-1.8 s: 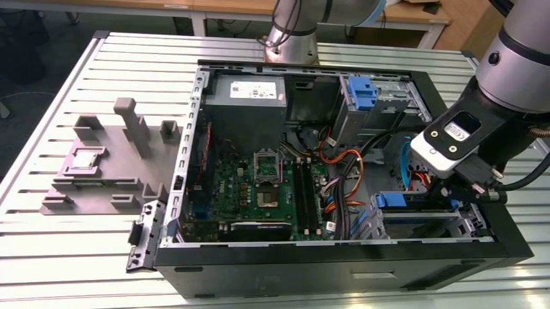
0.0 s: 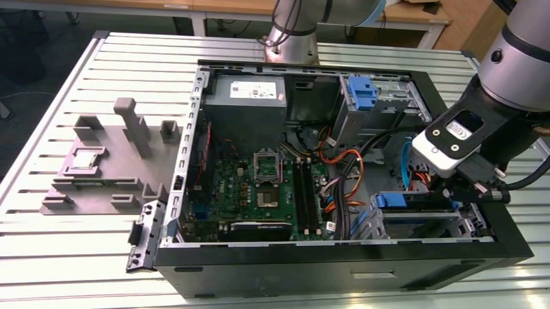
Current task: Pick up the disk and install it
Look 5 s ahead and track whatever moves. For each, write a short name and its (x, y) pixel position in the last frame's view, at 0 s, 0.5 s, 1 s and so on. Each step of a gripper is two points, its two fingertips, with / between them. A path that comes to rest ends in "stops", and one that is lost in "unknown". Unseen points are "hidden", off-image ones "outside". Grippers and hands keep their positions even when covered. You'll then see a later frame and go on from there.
black robot gripper: (427, 199)/(431, 202) (431, 197)/(434, 199) (433, 194)/(436, 197) (433, 192)/(437, 195) (433, 192)/(437, 195) (433, 192)/(437, 195) (431, 192)/(435, 195) (430, 191)/(434, 194) (434, 186)/(438, 189) (439, 181)/(443, 184) (435, 180)/(439, 182)

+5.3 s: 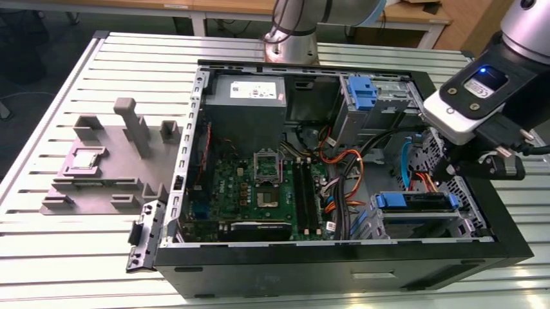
black robot gripper: (433, 179)/(437, 181) (428, 174)/(432, 176) (426, 167)/(429, 170) (423, 160)/(427, 163) (421, 154)/(424, 156) (418, 150)/(422, 152) (416, 146)/(419, 148) (413, 142)/(417, 144) stops

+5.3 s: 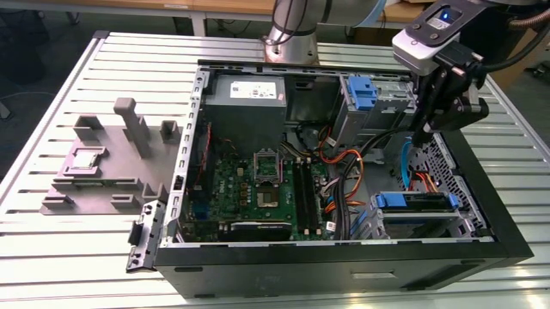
black robot gripper: (413, 142)/(418, 144) (412, 141)/(416, 144) (409, 142)/(413, 145) (410, 145)/(414, 148) (411, 149)/(416, 152) (412, 154)/(417, 156) (412, 156)/(416, 159) (411, 160)/(416, 163) (411, 164)/(415, 167) (410, 168)/(415, 171) (409, 172)/(414, 174)

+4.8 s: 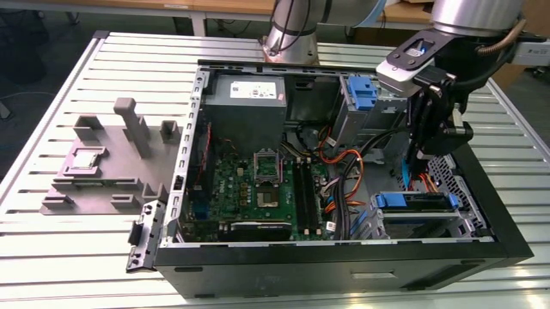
black robot gripper: (410, 171)/(414, 173) (409, 173)/(413, 176) (409, 176)/(413, 179) (410, 179)/(414, 182) (411, 180)/(415, 183) (412, 182)/(416, 184) (412, 183)/(417, 185) (413, 185)/(417, 188) (414, 188)/(418, 190) (415, 190)/(419, 192) (416, 192)/(420, 195)

